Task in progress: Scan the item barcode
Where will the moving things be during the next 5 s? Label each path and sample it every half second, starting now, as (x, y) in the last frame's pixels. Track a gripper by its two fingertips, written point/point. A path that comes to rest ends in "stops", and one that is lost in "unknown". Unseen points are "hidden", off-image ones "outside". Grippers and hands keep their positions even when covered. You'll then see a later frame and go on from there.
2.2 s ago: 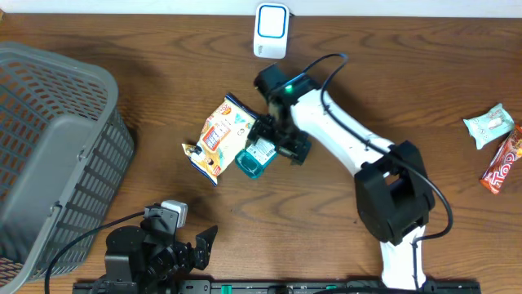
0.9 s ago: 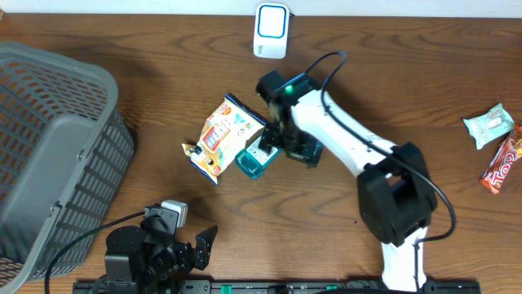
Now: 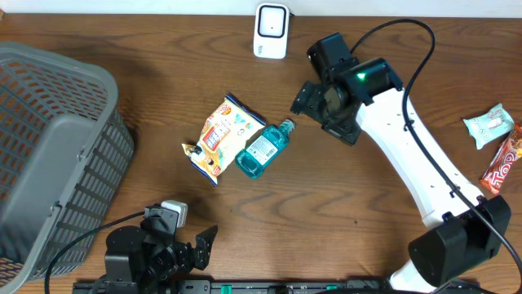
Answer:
teal mouthwash bottle: (263, 150) (263, 150) (263, 150) (264, 150) (267, 151) (280, 156) (310, 167) (292, 163) (288, 163) (294, 166) (301, 170)
robot's right gripper: (301, 109)/(338, 132) (290, 115)/(322, 140) (264, 127)/(293, 149) (252, 139)/(278, 160) (255, 143)/(271, 153) (272, 151)/(281, 154) (300, 166)/(323, 169) (308, 137)/(343, 143) (293, 133)/(329, 139) (281, 152)/(312, 156) (289, 159)/(307, 161)

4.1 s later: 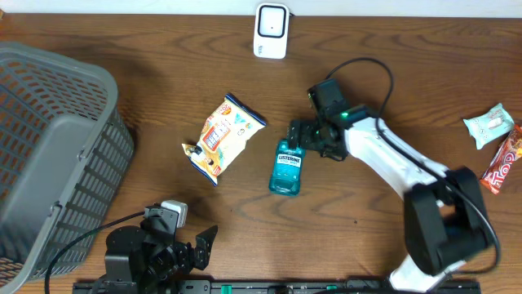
teal mouthwash bottle: (288, 163) (295, 167) (302, 171) (309, 175) (312, 178) (316, 181) (319, 184) (329, 186) (328, 189) (319, 194) (319, 198)
robot's right gripper: (289, 140)/(324, 146) (283, 156)/(310, 159) (290, 160)/(308, 162) (320, 156)/(338, 157) (301, 148)/(332, 149) (304, 164)/(324, 164) (308, 166)/(327, 166) (318, 167)/(338, 164) (314, 171)/(333, 167) (302, 175)/(321, 171) (297, 172)/(330, 165)

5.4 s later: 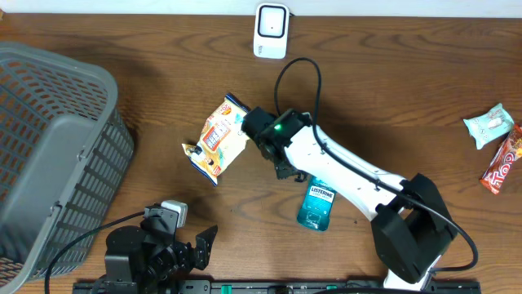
teal mouthwash bottle: (319, 198) (319, 198) (319, 198) (319, 198) (321, 201) (297, 178) (295, 174) stops
robot's right gripper: (295, 165)/(331, 160) (290, 162)/(327, 161) (304, 168)/(340, 165) (303, 193)/(332, 197) (313, 201)/(331, 204) (288, 183)/(298, 183) (290, 179)/(308, 172) (285, 176)/(307, 167) (284, 166)/(307, 157) (292, 159)/(327, 151) (284, 186)/(314, 179)

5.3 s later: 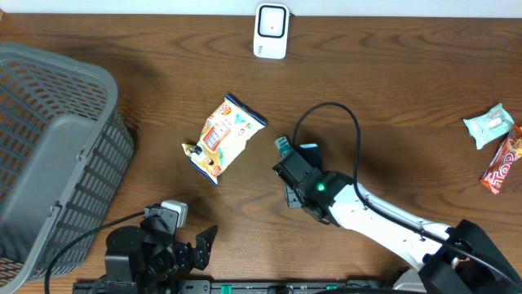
teal mouthwash bottle: (294, 172) (296, 164) (297, 155) (294, 150) (293, 147) (300, 156) (312, 185) (370, 234) (386, 228) stops
robot's right gripper: (292, 187)/(317, 183) (306, 186)/(309, 186) (300, 184)/(307, 183) (297, 178)/(305, 174) (298, 174)/(306, 170) (300, 177)/(308, 173) (301, 171)/(309, 166) (308, 166)/(308, 166) (325, 176)/(353, 174) (353, 215)/(389, 232) (368, 221)/(399, 255)

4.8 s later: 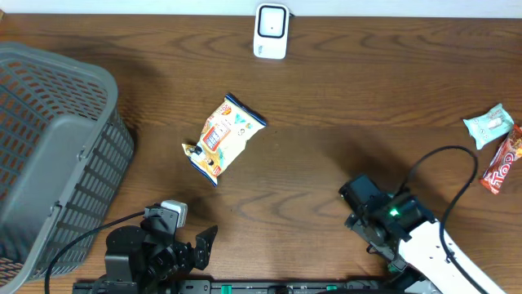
teal mouthwash bottle: (386, 228) (386, 228) (381, 227) (357, 223) (349, 222) (349, 222) (349, 221) (329, 180) (329, 176) (329, 176) (325, 172)
robot's right gripper: (362, 224)/(398, 254) (381, 220)/(402, 259) (394, 211)/(402, 252) (395, 193)/(402, 224) (356, 204)/(356, 204) (369, 247)/(369, 247) (366, 261)/(366, 261) (356, 198)/(356, 198) (355, 159)/(355, 159) (370, 196)/(370, 196) (353, 145)/(356, 148)

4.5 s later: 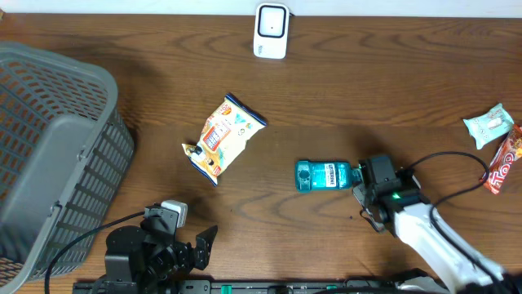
teal mouthwash bottle: (329, 176) (325, 172) (322, 169) (320, 166) (327, 164) (333, 166) (334, 163) (323, 154) (313, 173) (320, 154) (319, 155)
robot's right gripper: (370, 196)/(370, 196) (353, 145)/(356, 148) (312, 133)/(329, 139) (290, 162)/(290, 162) (309, 185)/(317, 186) (316, 168)/(346, 170) (330, 169)/(343, 169) (317, 164)/(328, 162) (304, 184)/(311, 183) (313, 163)/(321, 161) (304, 166)/(325, 161)

